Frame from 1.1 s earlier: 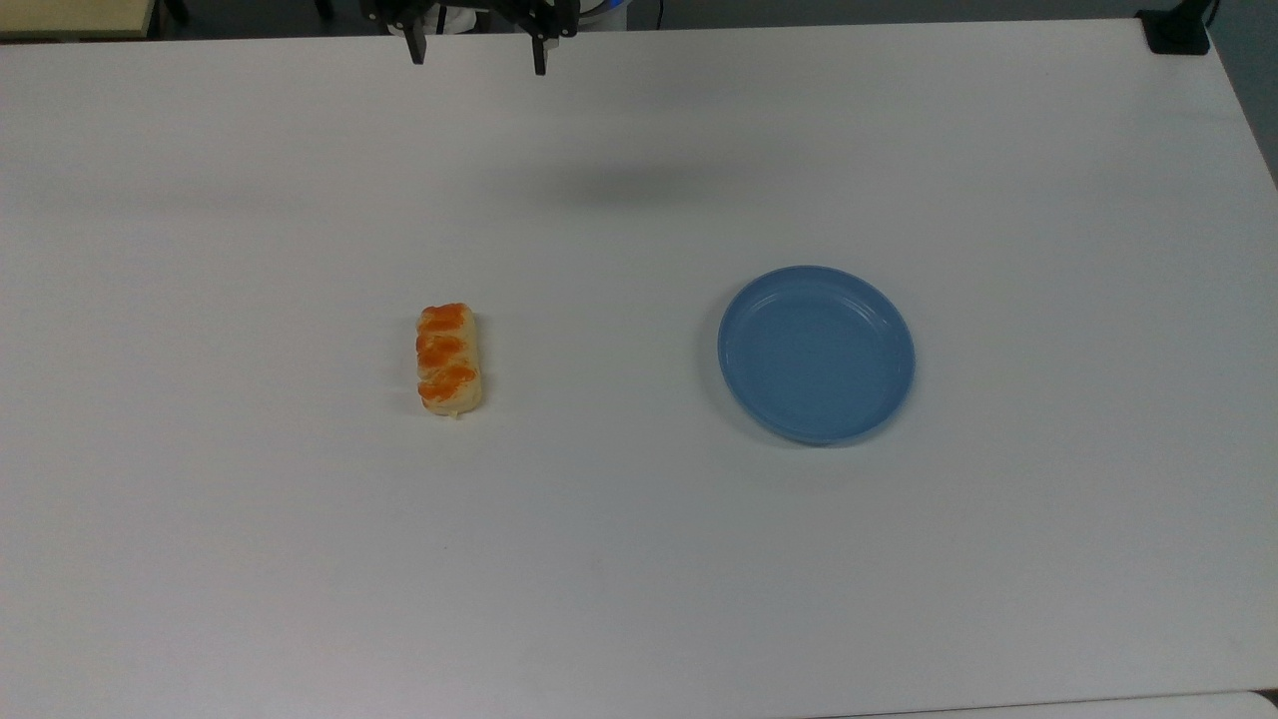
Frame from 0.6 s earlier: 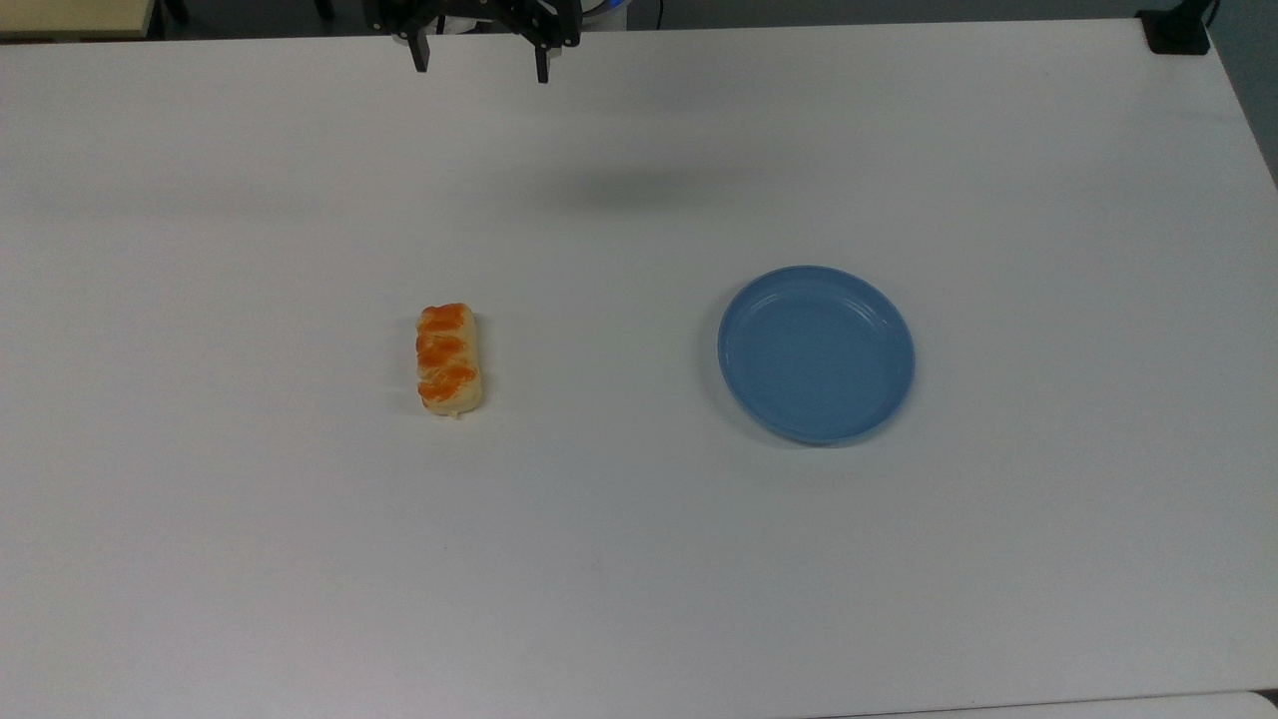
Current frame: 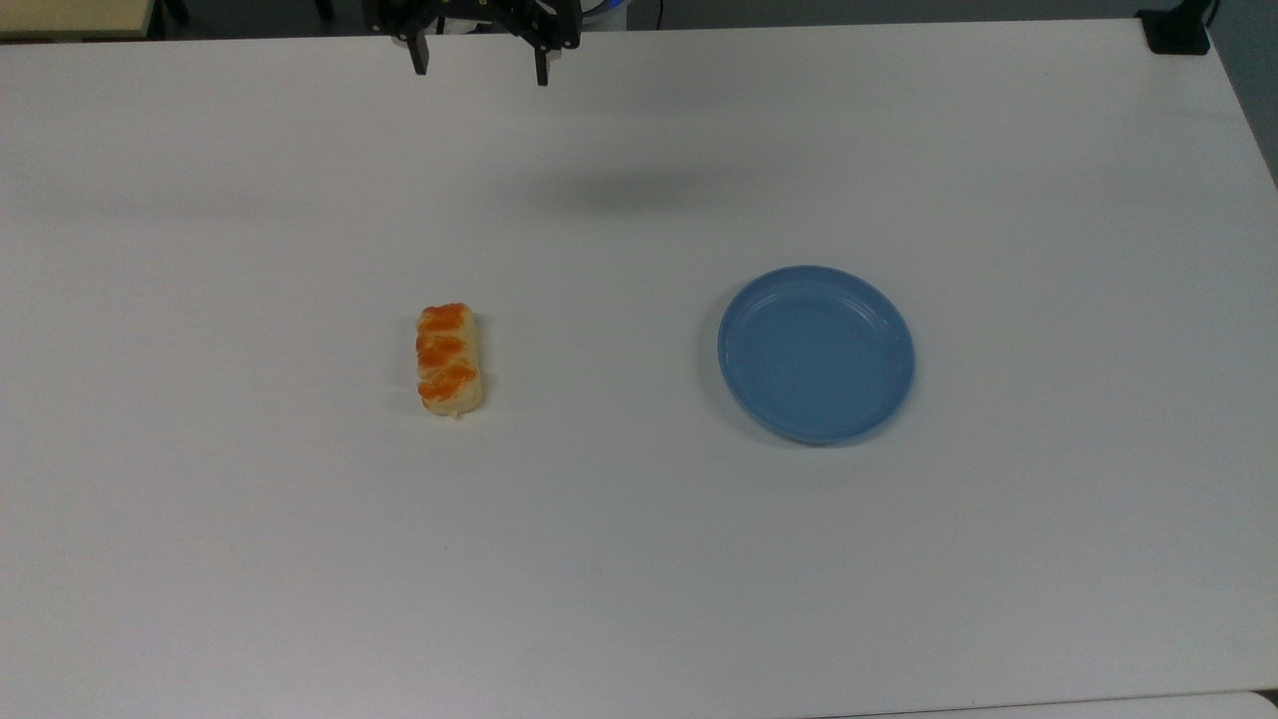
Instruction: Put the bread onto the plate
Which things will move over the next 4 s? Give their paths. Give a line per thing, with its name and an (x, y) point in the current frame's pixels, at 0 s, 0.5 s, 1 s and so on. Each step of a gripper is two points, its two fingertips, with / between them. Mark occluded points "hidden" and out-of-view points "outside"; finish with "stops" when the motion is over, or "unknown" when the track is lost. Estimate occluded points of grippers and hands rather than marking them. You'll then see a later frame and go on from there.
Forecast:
golden bread roll: (449, 359) (449, 359) (449, 359) (449, 359) (455, 340) (504, 310) (693, 292) (801, 322) (795, 350)
gripper: (430, 69)/(538, 79) (427, 170)/(533, 180) (411, 311)/(505, 317) (410, 357)/(491, 358) (421, 359)/(453, 358) (465, 302)/(502, 299) (701, 275)/(738, 270) (782, 325)/(822, 324) (774, 335)/(859, 331)

